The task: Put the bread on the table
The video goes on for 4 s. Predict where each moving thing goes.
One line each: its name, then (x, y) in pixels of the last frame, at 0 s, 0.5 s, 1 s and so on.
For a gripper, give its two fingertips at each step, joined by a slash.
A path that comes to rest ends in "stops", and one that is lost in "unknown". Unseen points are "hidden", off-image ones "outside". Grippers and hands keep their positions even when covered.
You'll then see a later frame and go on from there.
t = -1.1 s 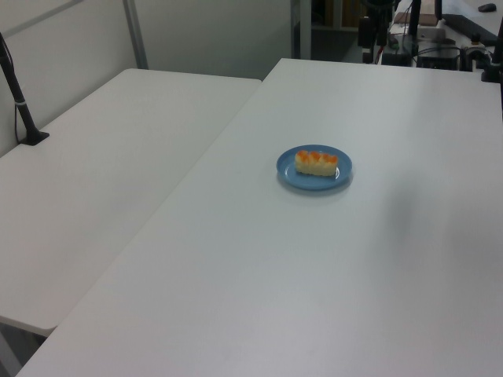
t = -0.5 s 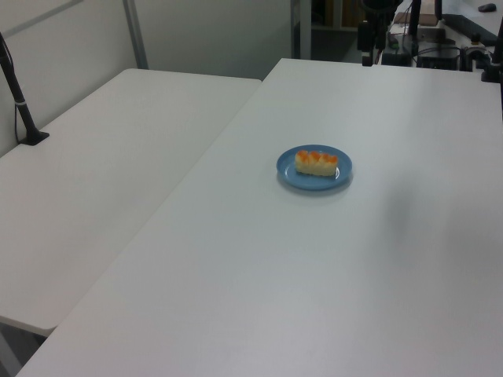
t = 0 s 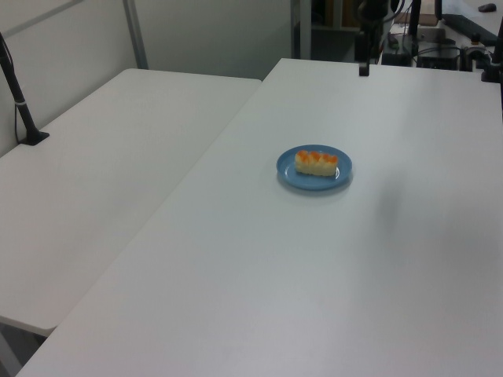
orange-topped bread loaf: (317, 163) (317, 163) (317, 163) (317, 162) (316, 153) (332, 125) (341, 119) stops
gripper: (375, 58)/(365, 75) (346, 103)/(337, 119) (328, 137)/(317, 155) (320, 155)/(309, 172) (318, 162)/(312, 171) (332, 124)/(328, 131) (345, 117)/(341, 126) (337, 102)/(328, 119) (339, 78)/(325, 96)

